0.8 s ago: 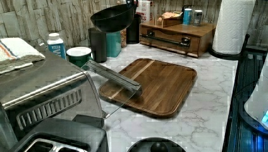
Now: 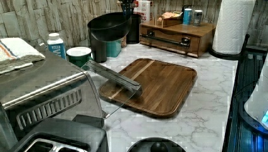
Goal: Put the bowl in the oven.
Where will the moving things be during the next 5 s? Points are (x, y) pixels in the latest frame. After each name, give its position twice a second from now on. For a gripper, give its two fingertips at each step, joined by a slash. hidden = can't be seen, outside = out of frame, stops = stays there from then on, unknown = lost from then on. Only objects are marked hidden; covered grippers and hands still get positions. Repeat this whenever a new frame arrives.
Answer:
black bowl: (109, 26) (109, 48) (102, 71) (80, 71) hidden hidden hidden hidden hidden hidden hidden
black robot gripper: (126, 18)/(129, 16) (123, 38)/(127, 37) (115, 60)/(119, 58) (96, 61)/(100, 61) (81, 68)/(84, 68) (69, 73)/(72, 75) (63, 71)/(75, 80) (63, 66)/(89, 80) (72, 59)/(97, 70) (69, 55)/(95, 65) (67, 52)/(93, 62)

